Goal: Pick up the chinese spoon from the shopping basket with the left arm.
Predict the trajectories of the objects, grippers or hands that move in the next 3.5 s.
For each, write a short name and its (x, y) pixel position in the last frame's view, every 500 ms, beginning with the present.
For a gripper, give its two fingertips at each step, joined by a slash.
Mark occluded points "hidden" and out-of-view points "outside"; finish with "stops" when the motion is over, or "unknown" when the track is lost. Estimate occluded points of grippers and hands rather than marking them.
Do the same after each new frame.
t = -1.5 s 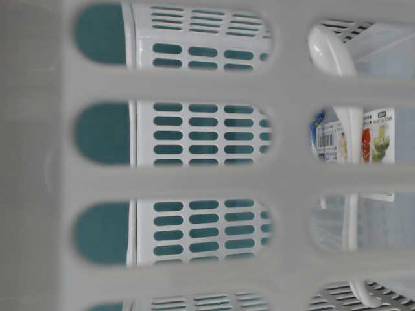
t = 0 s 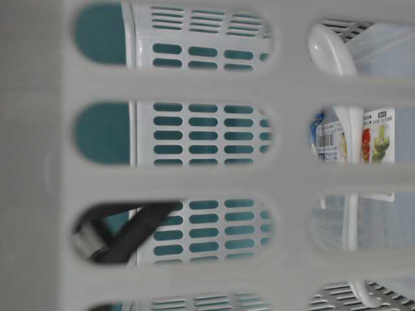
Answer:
white chinese spoon: (346, 149) (347, 148) (348, 148) (277, 130) hidden hidden hidden hidden
black robot gripper: (189, 193)/(172, 189) (288, 190)/(280, 177) (388, 187)/(389, 165) (302, 175)/(305, 146) outside outside outside outside

